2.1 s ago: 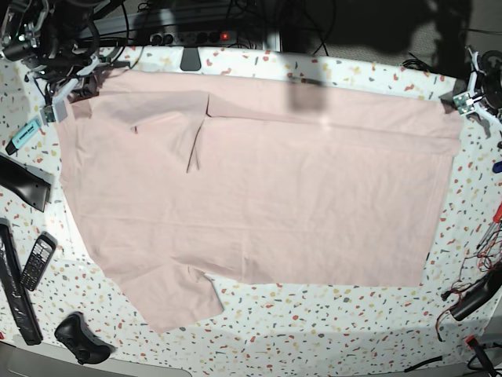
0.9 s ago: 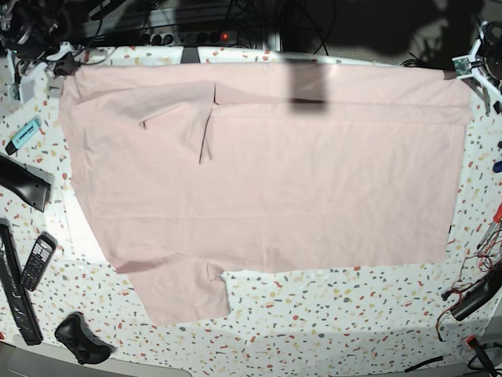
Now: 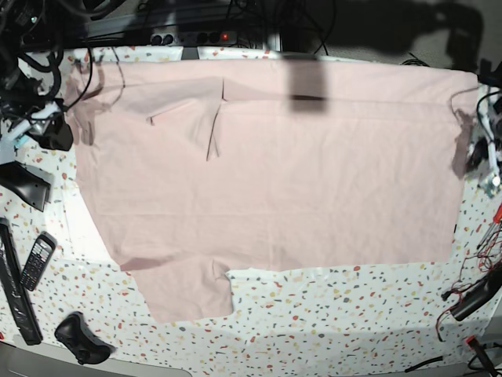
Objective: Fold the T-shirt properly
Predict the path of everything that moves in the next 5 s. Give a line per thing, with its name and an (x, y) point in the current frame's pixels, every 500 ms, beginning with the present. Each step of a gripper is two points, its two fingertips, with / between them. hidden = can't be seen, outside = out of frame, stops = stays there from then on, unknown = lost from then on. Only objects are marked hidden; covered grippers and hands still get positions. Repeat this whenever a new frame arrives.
pink T-shirt: (264, 168) (264, 168) (264, 168) (264, 168) (264, 168) (264, 168) (264, 168) (263, 168) (264, 171) (269, 171) (275, 166)
robot's left gripper: (474, 190)/(462, 176) (461, 247)/(448, 246) (462, 244)/(450, 248) (441, 244)/(439, 245) (440, 244)/(439, 244) (440, 244)/(439, 244) (440, 243)/(439, 244) (440, 243)/(439, 243) (436, 256)/(435, 256) (455, 262)/(454, 262) (476, 240)/(475, 240)
robot's right gripper: (62, 158)/(51, 159) (65, 161)/(54, 162) (67, 154)/(56, 156) (66, 157)/(55, 159) (98, 236)/(81, 239) (100, 299)/(85, 296) (104, 251)/(90, 247) (100, 235)/(97, 235) (104, 256)/(103, 256) (103, 248)/(102, 249) (73, 223)/(73, 223)

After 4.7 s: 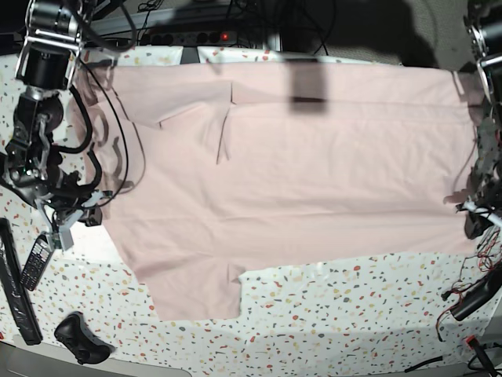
pink T-shirt: (273, 168) (277, 165) (277, 165) (277, 165) (276, 165) (277, 164) (278, 163) (281, 160) stops
robot's left gripper: (470, 246)/(469, 247) (476, 241)/(475, 241) (476, 241)/(475, 242) (476, 241)/(475, 241) (475, 238)/(474, 239) (474, 231)/(473, 231) (473, 229)/(472, 229) (487, 241)/(486, 241) (487, 238)/(486, 238) stops
robot's right gripper: (97, 234)/(96, 234) (78, 224)/(68, 224) (113, 268)/(94, 268) (127, 253)/(109, 251) (128, 243)/(124, 243) (132, 248)/(131, 248) (136, 244)/(135, 244) (77, 247)/(76, 247) (66, 224)/(65, 224) (83, 280)/(65, 278) (109, 260)/(92, 258)

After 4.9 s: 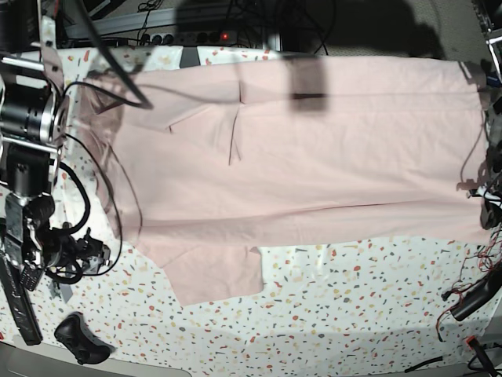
pink T-shirt: (282, 157) (282, 157) (282, 157) (282, 157) (283, 158) (284, 156) (285, 151) (289, 144) stops
robot's left gripper: (486, 237)/(485, 237) (486, 237)/(485, 237) (486, 237)/(485, 237) (486, 237)/(485, 237) (486, 240)/(485, 240) (486, 232)/(485, 232) (493, 226)/(492, 226) outside outside outside (495, 200)/(488, 201)
robot's right gripper: (107, 266)/(90, 264) (126, 246)/(109, 244) (128, 282)/(112, 279) (137, 247)/(124, 246) (137, 261)/(135, 261) (139, 240)/(137, 241) (100, 226)/(98, 226) (97, 201)/(95, 201) (101, 231)/(88, 232) (125, 281)/(112, 282) (177, 285)/(164, 285)

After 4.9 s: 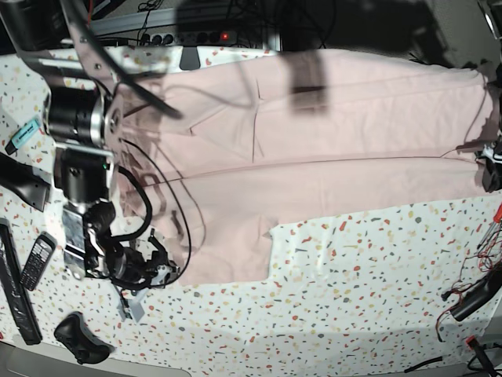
pink T-shirt: (289, 141) (289, 141) (289, 141) (289, 141) (290, 141) (290, 141) (290, 143) (288, 153) (285, 151) (281, 139) (279, 132)
robot's left gripper: (495, 200)/(489, 201) (495, 199)/(488, 200) (495, 199)/(488, 200) (497, 195)/(490, 196) outside outside/(495, 200) (488, 198)/(487, 198) (493, 217)/(493, 217) outside outside outside
robot's right gripper: (173, 284)/(161, 285) (174, 262)/(161, 262) (180, 248)/(168, 249) (175, 254)/(174, 254) (175, 254)/(174, 254) (176, 252)/(175, 252) (171, 249)/(170, 249) (152, 269)/(151, 269) (154, 280)/(153, 281) (133, 256)/(132, 256) (130, 227)/(129, 227)

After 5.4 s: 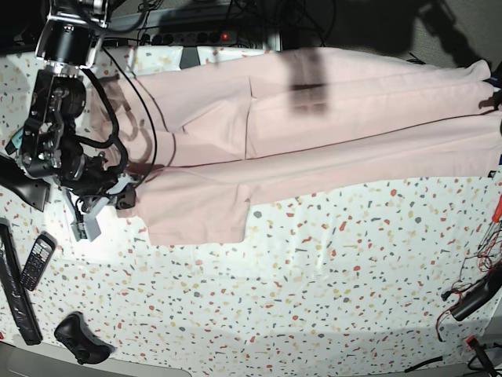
robot's left gripper: outside outside outside outside/(491, 145) (475, 148)/(464, 149) (455, 166)/(441, 163) (455, 168)/(442, 165) (455, 168)/(442, 165) (455, 168)/(442, 165) (451, 159)/(437, 156) (432, 138)/(425, 137)
robot's right gripper: (128, 215)/(127, 215) (133, 209)/(118, 213) (123, 270)/(110, 269) (159, 244)/(146, 244) (163, 256)/(163, 256) (191, 269)/(190, 269) (240, 198)/(240, 198) (243, 142)/(243, 143) (269, 133)/(256, 144) (215, 182)/(209, 185) (199, 177)/(198, 177)

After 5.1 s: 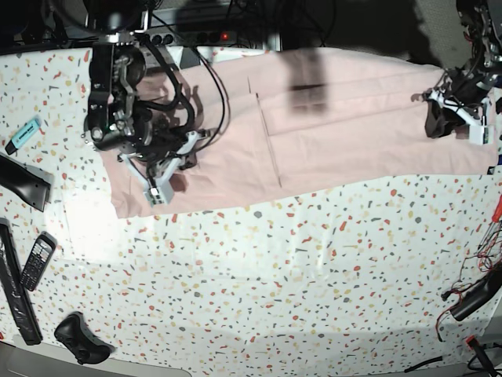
pink T-shirt: (284, 126) (272, 134) (262, 136) (253, 136) (253, 136) (252, 136) (250, 136) (255, 135) (256, 134) stops
robot's left gripper: (430, 139)/(423, 138) (387, 168)/(381, 167) (382, 180)/(375, 178) (455, 178)/(443, 176) (448, 130)/(438, 130) (429, 149)/(421, 152) (425, 156)/(425, 157) (450, 174)/(450, 174) (447, 167)/(446, 167) (452, 147)/(451, 147) (459, 136)/(444, 137)
robot's right gripper: (190, 176)/(190, 176) (123, 176)/(122, 176) (97, 172)/(96, 172) (87, 170)/(87, 170) (87, 171)/(87, 171) (87, 171)/(87, 171) (87, 171)/(87, 171) (91, 174)/(91, 174) (91, 214)/(91, 214) stops

